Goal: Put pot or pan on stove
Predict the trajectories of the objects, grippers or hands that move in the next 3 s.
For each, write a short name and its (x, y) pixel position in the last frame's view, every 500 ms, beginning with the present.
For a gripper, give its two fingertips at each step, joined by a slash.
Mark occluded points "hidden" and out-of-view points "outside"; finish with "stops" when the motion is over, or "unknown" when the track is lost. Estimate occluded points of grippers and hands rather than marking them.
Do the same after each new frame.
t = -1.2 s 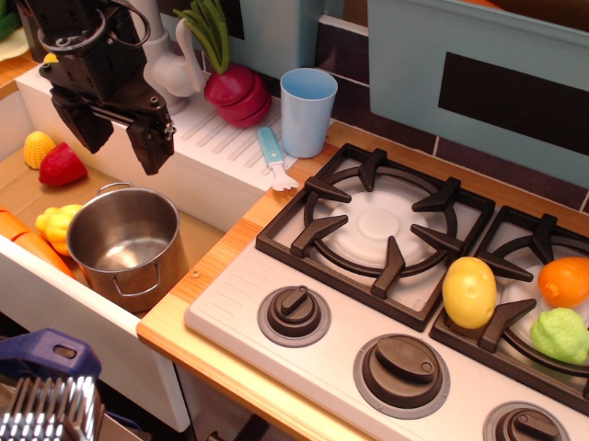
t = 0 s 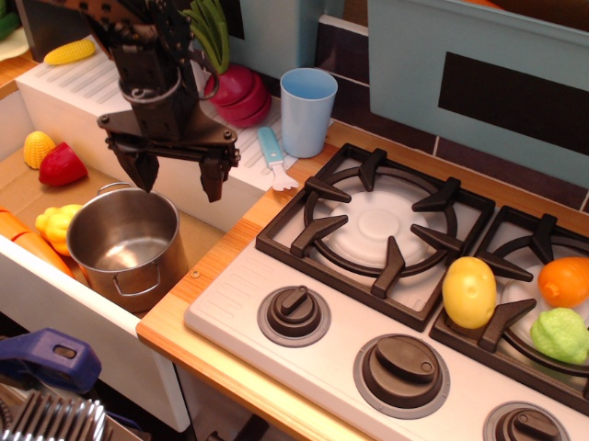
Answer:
steel pot: (127, 247) (128, 247) (133, 245) (143, 235) (198, 185) (252, 135) (284, 105)
black robot gripper: (147, 192)/(214, 201) (154, 209)/(216, 217) (152, 233)/(210, 239) (163, 253)/(203, 258) (231, 211)/(259, 216) (298, 169)/(314, 174) (339, 144)/(347, 149)

